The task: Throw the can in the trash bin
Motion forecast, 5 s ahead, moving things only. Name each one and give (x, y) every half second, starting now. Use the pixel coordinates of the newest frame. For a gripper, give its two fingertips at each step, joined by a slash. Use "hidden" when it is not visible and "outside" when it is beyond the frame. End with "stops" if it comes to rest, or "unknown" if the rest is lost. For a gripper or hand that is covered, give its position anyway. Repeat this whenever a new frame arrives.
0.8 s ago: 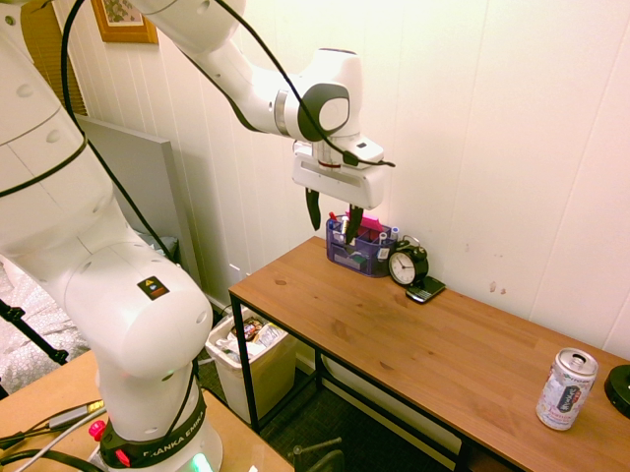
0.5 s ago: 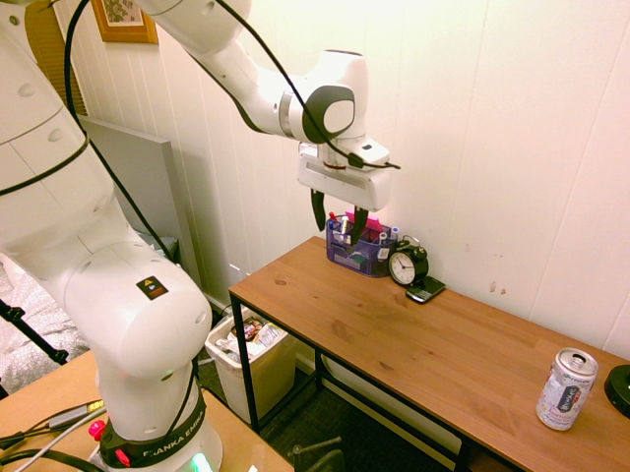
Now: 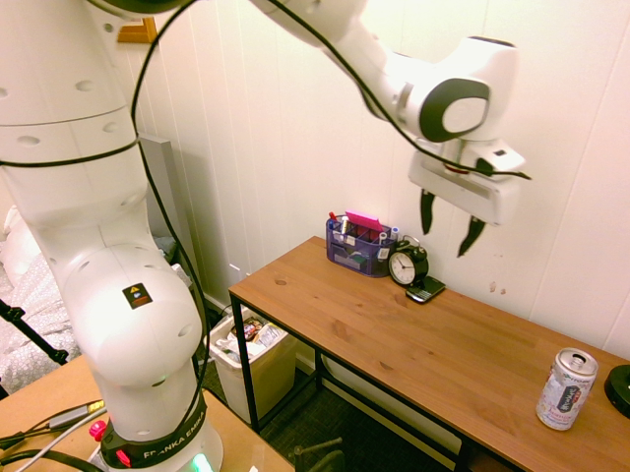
white drink can: (566, 389) (566, 389) (566, 389) (566, 389) (566, 389) (565, 390) (558, 384) (565, 361) (500, 277) (323, 236) (224, 208)
gripper: (457, 253)/(425, 232) (551, 326)/(515, 294) (598, 353)/(557, 317) (606, 386)/(562, 346) (598, 400)/(553, 361) (583, 405)/(539, 365) (572, 391)/(538, 362) (571, 371)/(547, 352) (510, 264)/(487, 254) (338, 223)/(319, 220) (220, 202)/(204, 199)

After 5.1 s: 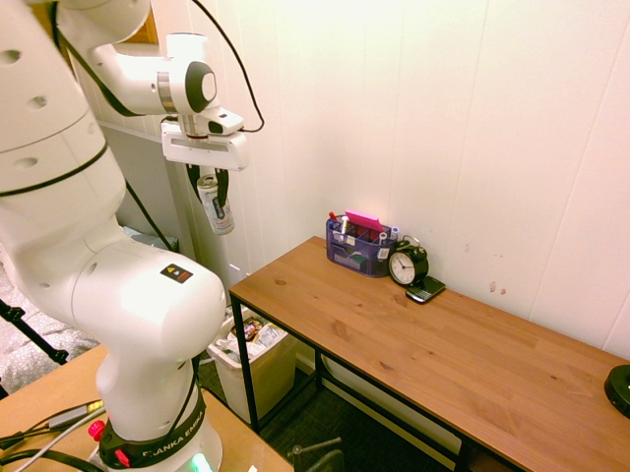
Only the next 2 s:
white drink can: (215, 205) (238, 218) (248, 243) (237, 259) (221, 261)
gripper: (224, 200)/(208, 197) (240, 215)/(227, 212) (255, 240)/(242, 237) (240, 257)/(227, 254) (220, 256)/(207, 254)

